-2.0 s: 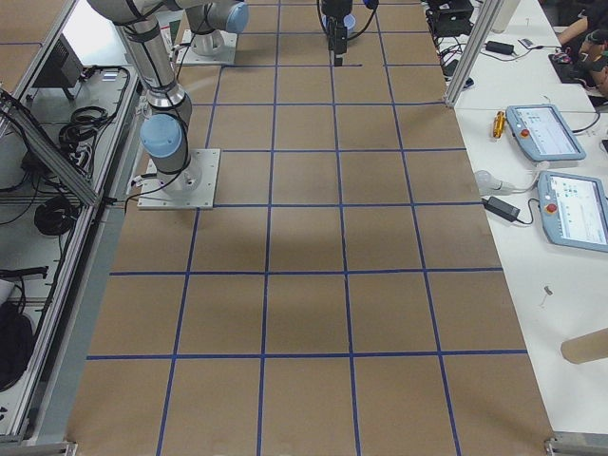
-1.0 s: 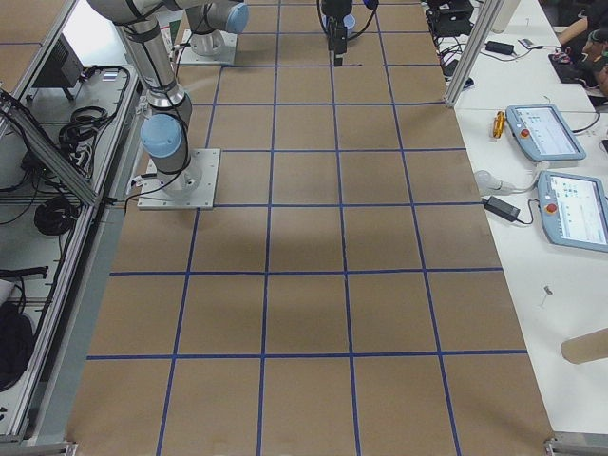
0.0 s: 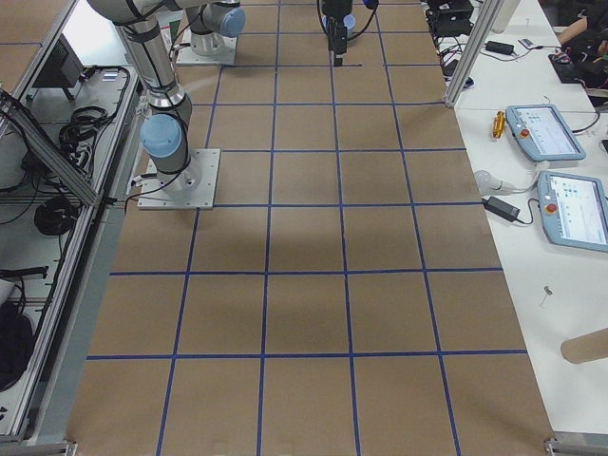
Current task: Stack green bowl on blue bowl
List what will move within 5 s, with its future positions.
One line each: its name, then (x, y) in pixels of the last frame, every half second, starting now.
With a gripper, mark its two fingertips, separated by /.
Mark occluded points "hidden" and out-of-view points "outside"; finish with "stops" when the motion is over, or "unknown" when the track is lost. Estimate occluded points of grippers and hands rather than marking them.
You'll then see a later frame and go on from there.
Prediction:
robot's left gripper: outside outside outside outside outside outside (324, 10)/(324, 10) (323, 14)/(323, 14) (324, 14)/(323, 14) (331, 7)/(319, 12) outside

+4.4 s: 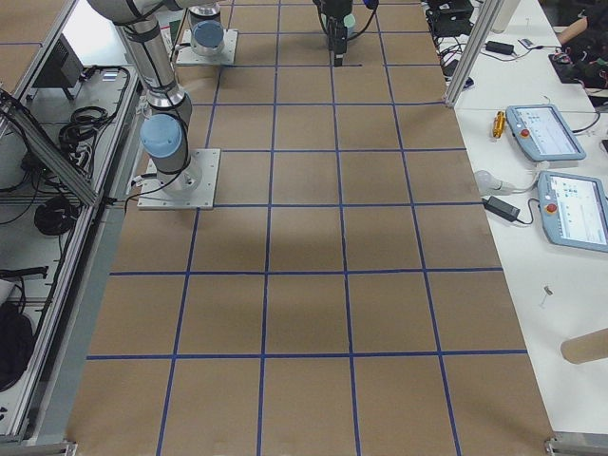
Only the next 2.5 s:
robot's left gripper: (329, 10)/(319, 14) outside outside outside stops

